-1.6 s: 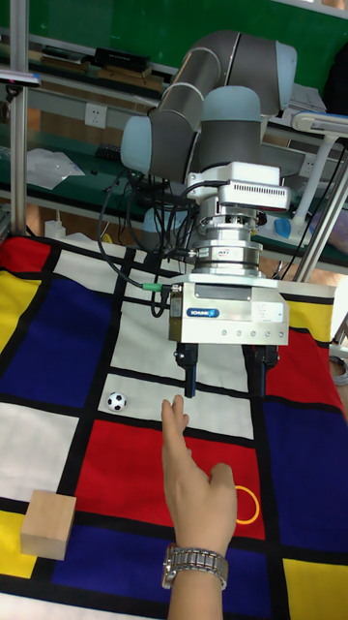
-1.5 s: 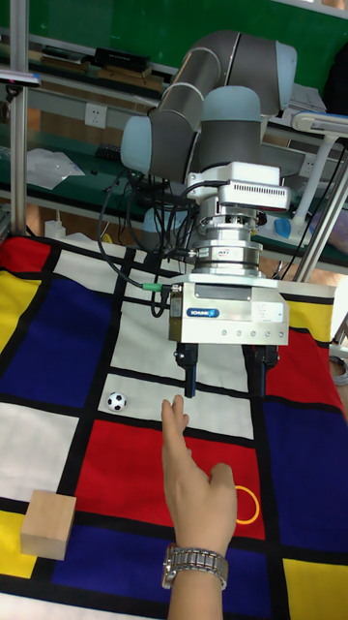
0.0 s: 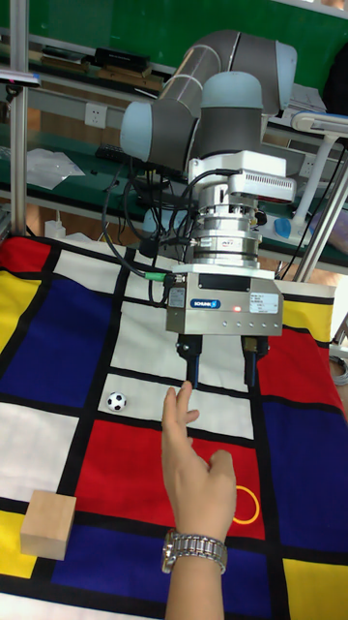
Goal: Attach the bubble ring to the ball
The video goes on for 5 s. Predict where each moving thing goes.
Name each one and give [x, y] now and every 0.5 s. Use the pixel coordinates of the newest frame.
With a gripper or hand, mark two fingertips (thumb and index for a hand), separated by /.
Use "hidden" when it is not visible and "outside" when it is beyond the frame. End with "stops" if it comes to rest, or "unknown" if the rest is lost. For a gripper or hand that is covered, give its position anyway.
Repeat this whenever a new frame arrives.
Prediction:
black two-finger gripper: [192, 388]/[250, 386] [201, 388]/[249, 386] [210, 387]/[248, 386] [219, 386]/[246, 385] [227, 384]/[241, 384] [225, 384]/[245, 384] [216, 383]/[243, 382] [202, 379]/[229, 378] [197, 375]/[222, 374] [199, 369]/[218, 368] [194, 361]/[211, 360]
human hand with wristwatch: [221, 452]/[171, 388] [239, 517]/[195, 467] [256, 581]/[219, 546] [266, 618]/[233, 593] outside outside outside outside outside outside outside

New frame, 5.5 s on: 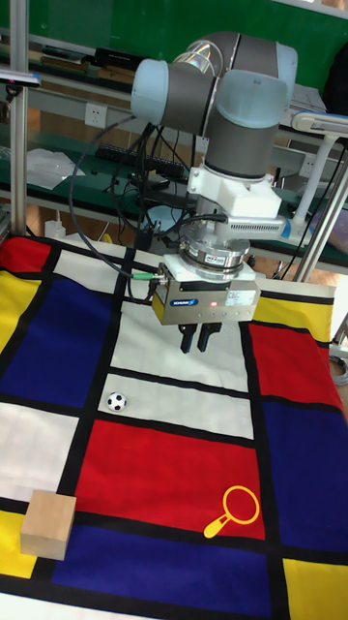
black two-finger gripper: [185, 352]/[202, 351] [189, 361]/[206, 360] [189, 363]/[207, 363] [193, 372]/[209, 371] [196, 405]/[208, 400] [198, 443]/[207, 435] [203, 477]/[206, 467] [212, 500]/[212, 488] [220, 515]/[218, 502] [225, 524]/[220, 509] [225, 528]/[217, 509]

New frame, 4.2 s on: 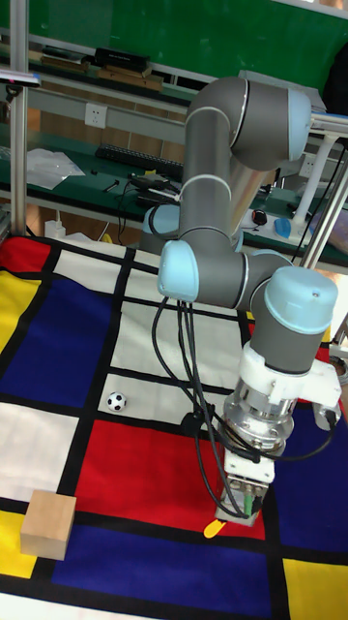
black two-finger gripper: [225, 521]/[221, 508] [225, 526]/[219, 509] [225, 530]/[216, 509] [225, 534]/[213, 510] [226, 530]/[218, 513] [227, 529]/[223, 513] [229, 530]/[229, 514] [230, 531]/[234, 514] [228, 533]/[234, 518] [227, 536]/[233, 521] [223, 533]/[230, 519]

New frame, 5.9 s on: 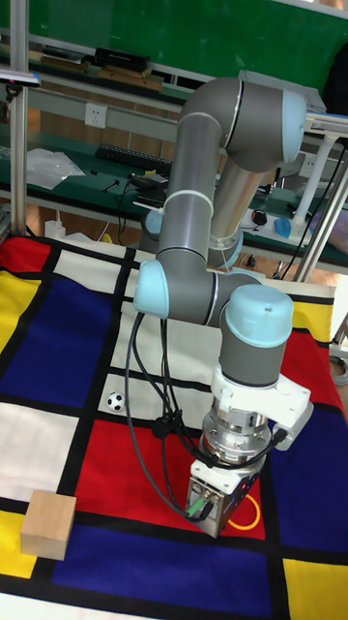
yellow bubble ring: [231, 513] [229, 512] [227, 511] [225, 511] [226, 509] [227, 507] stops
black two-finger gripper: [213, 522]/[220, 509] [208, 516]/[215, 503] [202, 509]/[209, 497] [196, 502]/[202, 490] [198, 495]/[204, 484] [199, 489]/[206, 477] [200, 482]/[207, 471] [202, 481]/[210, 471] [204, 481]/[212, 471] [204, 483]/[213, 473] [204, 485]/[213, 475]

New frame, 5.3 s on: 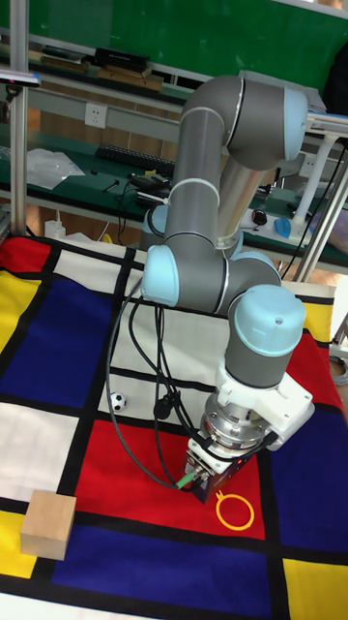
yellow bubble ring: [229, 505] [229, 505] [230, 504] [218, 489] [197, 465] [181, 447] [172, 439] [162, 430] [149, 419] [134, 404] [118, 390]
black two-finger gripper: [204, 487]/[214, 477] [205, 486]/[213, 478] [206, 485]/[212, 479] [196, 472]/[202, 467] [178, 450]/[185, 445] [164, 434]/[173, 429] [156, 426]/[165, 421] [147, 418]/[157, 414] [136, 406]/[146, 403] [122, 392]/[132, 389] [109, 378]/[118, 376]

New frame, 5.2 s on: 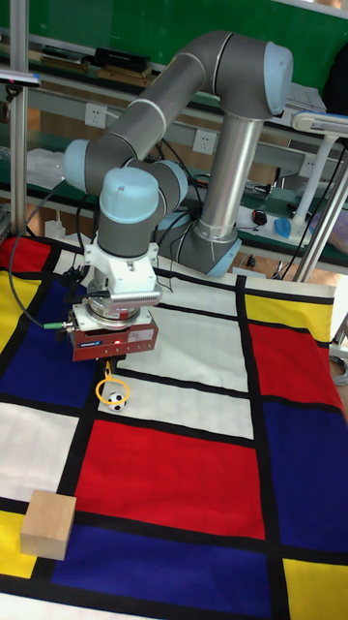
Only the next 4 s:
yellow bubble ring: [112, 384] [116, 390] [116, 391] [116, 393] [116, 394] [115, 396] [113, 397] stops
black two-finger gripper: [103, 372]/[113, 370] [108, 379]/[117, 377] [108, 380]/[117, 378] [108, 381]/[117, 379] [108, 382]/[117, 380] [107, 383]/[118, 381] [105, 385]/[118, 382] [105, 385]/[120, 382] [109, 382]/[124, 380]

